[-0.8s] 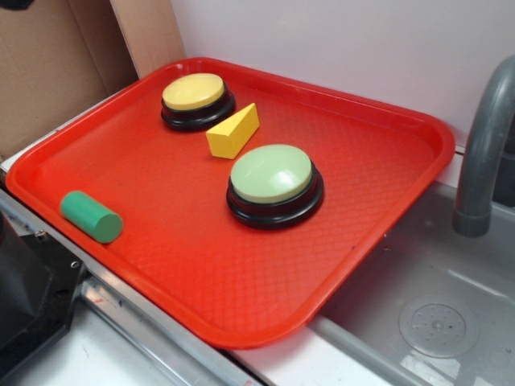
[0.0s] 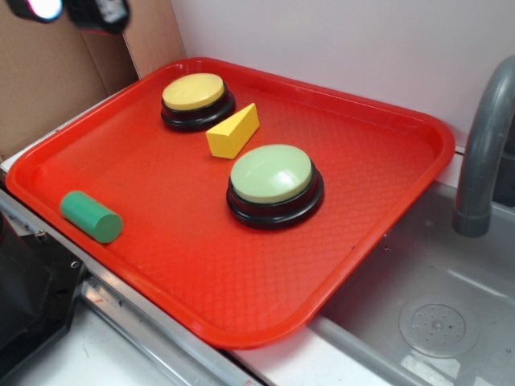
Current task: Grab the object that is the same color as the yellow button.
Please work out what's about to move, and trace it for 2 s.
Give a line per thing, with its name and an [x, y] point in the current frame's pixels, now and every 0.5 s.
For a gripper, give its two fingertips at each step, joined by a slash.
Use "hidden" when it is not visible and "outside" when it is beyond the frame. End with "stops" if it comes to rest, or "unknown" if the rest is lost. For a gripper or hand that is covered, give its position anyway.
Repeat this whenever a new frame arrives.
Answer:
robot's right gripper: [55, 23]/[107, 30] [148, 53]/[208, 58] [188, 97]/[245, 97] [222, 136]/[275, 135] [227, 147]/[264, 148]

